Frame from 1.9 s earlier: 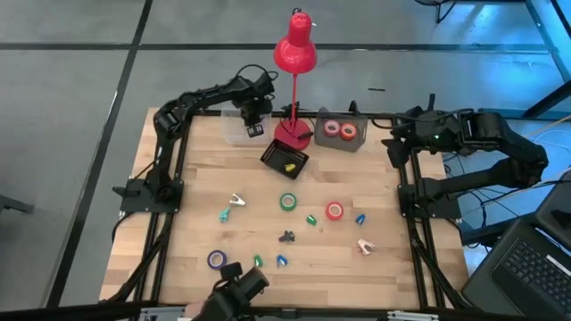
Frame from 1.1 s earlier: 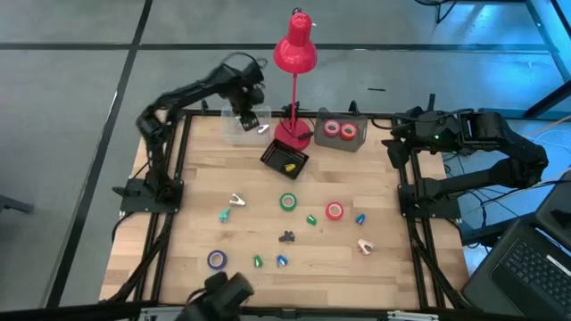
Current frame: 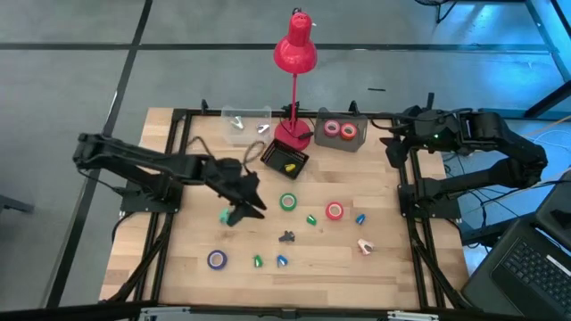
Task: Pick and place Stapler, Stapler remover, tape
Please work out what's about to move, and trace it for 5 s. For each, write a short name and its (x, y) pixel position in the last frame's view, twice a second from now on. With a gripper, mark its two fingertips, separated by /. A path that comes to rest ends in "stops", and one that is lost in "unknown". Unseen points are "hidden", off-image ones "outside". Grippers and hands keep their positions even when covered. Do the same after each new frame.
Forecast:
green mini stapler: (258, 261) (258, 261) (258, 261) (258, 261) (258, 261) (273, 217) (291, 167) (287, 163) (283, 159) stops
robot's left gripper: (266, 211)/(264, 219) (257, 242)/(250, 249) (260, 252)/(252, 257) (261, 255)/(253, 259) (261, 257)/(255, 260) (261, 249)/(259, 250) (289, 159)/(288, 161) (284, 151)/(283, 153) (280, 153)/(279, 158) (264, 148)/(268, 160) (235, 185)/(232, 197)

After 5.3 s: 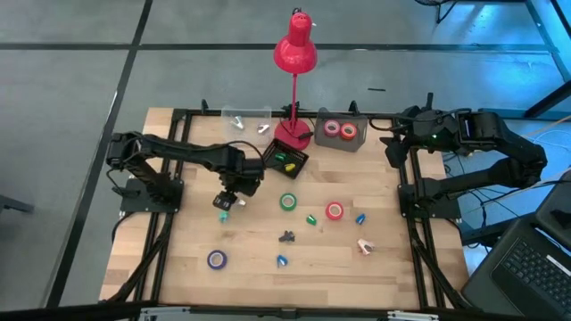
white staple remover: (237, 201) (237, 201) (238, 200) (238, 200) hidden hidden (253, 128) (250, 132) stops
robot's left gripper: (240, 188)/(234, 199) (241, 190)/(234, 201) (238, 193)/(236, 197) (238, 195)/(238, 195) (243, 139)/(243, 139) (245, 112)/(245, 112) (247, 126)/(247, 126) (242, 122)/(243, 127) (253, 125)/(255, 131) (267, 171)/(266, 178) (270, 163)/(270, 170)
robot's right gripper: (380, 139)/(389, 130) (379, 138)/(388, 129) (379, 138)/(388, 129) (379, 138)/(388, 129) (379, 138)/(388, 129) (380, 134)/(389, 125) (380, 134)/(389, 125) (380, 134)/(389, 125) (375, 150)/(382, 141) (354, 194)/(360, 186) (343, 206)/(350, 198)

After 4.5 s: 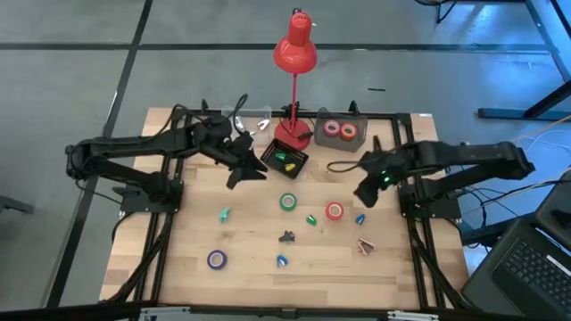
red tape roll: (335, 211) (335, 211) (337, 198) (344, 166) (352, 134) (341, 131) stops
robot's left gripper: (267, 171)/(266, 178) (270, 163)/(270, 170) (270, 161)/(271, 168) (271, 158)/(271, 165) (270, 147)/(272, 155) stops
robot's right gripper: (354, 194)/(360, 186) (343, 206)/(350, 198) (336, 211)/(343, 203) (340, 200)/(341, 199) (355, 131)/(356, 129) (347, 121)/(348, 120) (342, 127)/(343, 125) (342, 133)/(345, 128) (344, 123)/(351, 114) (361, 182)/(367, 177) (353, 218)/(357, 209)

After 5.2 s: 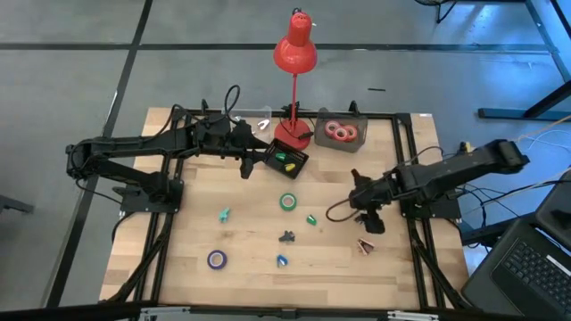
green mini stapler: (311, 220) (311, 220) (311, 220) (311, 219) (305, 186) (293, 157) hidden hidden hidden (289, 168) (289, 168)
robot's left gripper: (270, 147)/(272, 155) (270, 147)/(272, 154) (270, 147)/(272, 155) (270, 148)/(272, 156) (270, 149)/(271, 157) (270, 148)/(272, 155) (270, 145)/(272, 153) (270, 144)/(272, 152) (266, 154)/(267, 161) (228, 183)/(232, 186) (219, 208)/(223, 210)
robot's right gripper: (354, 220)/(352, 208) (317, 217)/(319, 208) (313, 226)/(317, 219) (311, 223)/(313, 220) (309, 193)/(310, 190) (295, 156)/(296, 154) (289, 164)/(290, 162) (289, 168)/(292, 161) (294, 161)/(297, 151) (333, 173)/(339, 161) (346, 181)/(353, 172)

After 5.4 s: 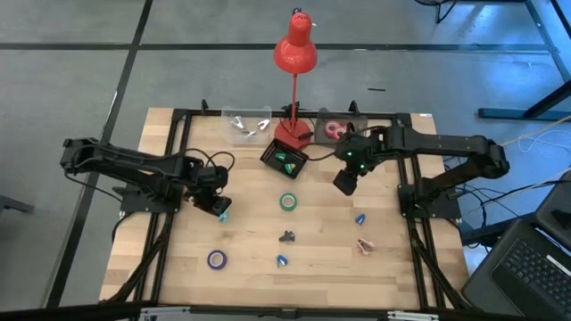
teal staple remover: (224, 215) (224, 215) (226, 207) (237, 195) hidden hidden hidden (249, 122) stops
robot's left gripper: (214, 214)/(218, 216) (220, 216)/(224, 218) (224, 208)/(227, 209) (234, 204)/(235, 204) (245, 140)/(246, 140) (252, 122)/(253, 123) (245, 120)/(251, 126) (251, 114)/(258, 120) (250, 143)/(253, 152) (247, 137)/(252, 146) (249, 137)/(253, 145)
robot's right gripper: (338, 181)/(345, 172) (335, 180)/(341, 171) (333, 180)/(339, 170) (333, 180)/(339, 170) (333, 180)/(339, 170) (334, 180)/(340, 171) (334, 180)/(341, 171) (334, 180)/(341, 171) (309, 188)/(316, 179) (296, 199)/(303, 193) (289, 203)/(296, 197)

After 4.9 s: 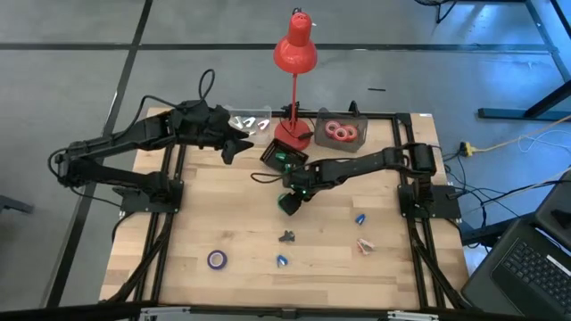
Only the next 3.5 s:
green tape roll: (286, 202) (295, 203) (317, 182) (338, 148) (335, 133) (328, 132) stops
robot's right gripper: (289, 204)/(296, 199) (292, 197)/(293, 196) (326, 184)/(327, 183) (344, 142)/(345, 141) (344, 126)/(345, 125) (334, 128)/(335, 127) (328, 124)/(335, 117) (348, 143)/(355, 135)

